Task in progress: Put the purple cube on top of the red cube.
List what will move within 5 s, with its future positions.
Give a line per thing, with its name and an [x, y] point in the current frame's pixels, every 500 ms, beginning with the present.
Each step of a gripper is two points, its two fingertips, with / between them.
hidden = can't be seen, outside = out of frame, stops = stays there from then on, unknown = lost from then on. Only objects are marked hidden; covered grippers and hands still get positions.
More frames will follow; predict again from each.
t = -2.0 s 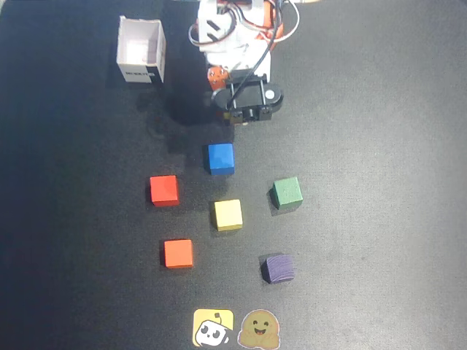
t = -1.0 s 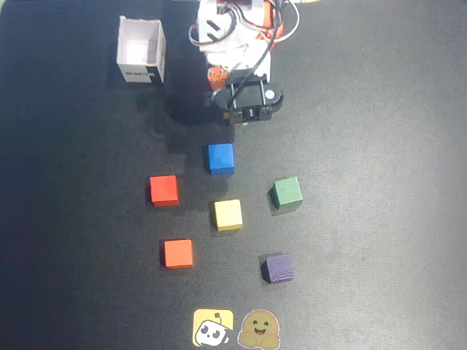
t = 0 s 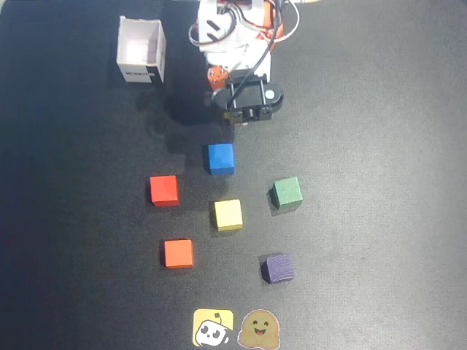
gripper: [240, 122]/[239, 122] [240, 122]/[239, 122] [240, 122]/[239, 122] [240, 122]/[239, 122] [240, 123]/[234, 123] [248, 125]/[229, 125] [253, 167]/[233, 168] [280, 209]/[253, 214] [290, 231]/[264, 236] [294, 248]/[268, 252] [301, 267]/[274, 270]

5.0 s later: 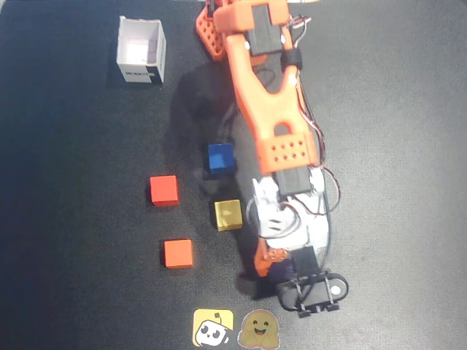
purple cube: [279, 268] [283, 268] [287, 266] [282, 257] [254, 235] [196, 196] [168, 177] [166, 175] [164, 173] [158, 177] [161, 183]
gripper: [301, 267]/[274, 270] [303, 269]/[279, 272] [300, 265]/[285, 266] [296, 262]/[281, 263] [272, 247]/[257, 246] [209, 203]/[194, 199] [175, 176]/[161, 171] [176, 172]/[161, 169] [178, 170]/[164, 166] [170, 185]/[156, 181] [173, 190]/[159, 185]

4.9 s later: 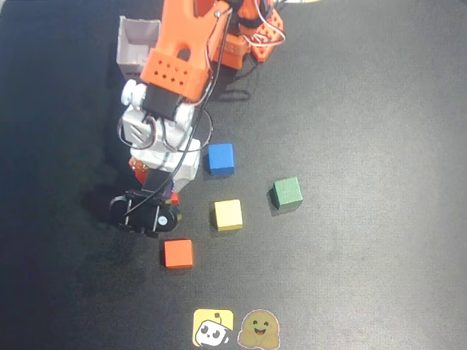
gripper: [173, 190]/[159, 185] [173, 189]/[159, 185] [172, 190]/[156, 185] [172, 190]/[156, 184] [172, 190]/[155, 184] [174, 193]/[153, 186] [172, 195]/[149, 189] [187, 190]/[186, 190] [233, 165]/[232, 165] [238, 141]/[237, 141] [240, 123]/[239, 124]

